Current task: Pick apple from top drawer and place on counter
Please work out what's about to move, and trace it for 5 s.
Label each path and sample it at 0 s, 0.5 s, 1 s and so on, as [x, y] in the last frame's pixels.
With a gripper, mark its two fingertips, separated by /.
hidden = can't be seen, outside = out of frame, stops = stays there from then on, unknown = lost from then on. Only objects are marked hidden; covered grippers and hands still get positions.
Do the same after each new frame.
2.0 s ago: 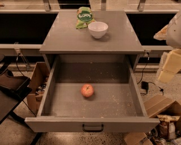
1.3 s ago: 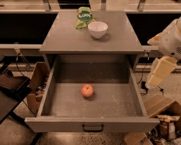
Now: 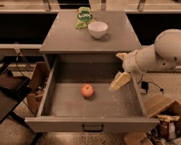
red apple: [87, 90] [87, 90] [87, 90] [87, 90] [88, 88] [88, 87] [89, 85] [87, 83] [84, 80] [80, 61] [79, 39]
robot gripper: [111, 89]/[117, 55] [101, 93]/[106, 60] [91, 96]/[96, 65] [85, 98]/[89, 69] [86, 96]/[89, 74] [87, 94]/[89, 78] [89, 93]/[90, 78] [88, 91]/[88, 77] [85, 88]/[85, 73] [80, 70]/[82, 54] [78, 48]/[82, 34]

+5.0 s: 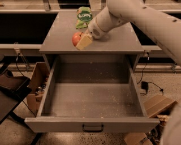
red apple: [79, 39] [74, 30] [65, 30] [62, 35] [62, 36] [62, 36] [64, 34] [67, 35] stops
robot gripper: [78, 48]/[82, 34] [72, 38]/[77, 25] [62, 37]/[67, 25] [60, 41]/[65, 30] [60, 43]/[64, 31] [60, 43]/[65, 31] [61, 41]/[66, 29] [63, 35]/[71, 20] [66, 26]/[76, 8] [75, 26]/[83, 6] [85, 25]/[92, 2]

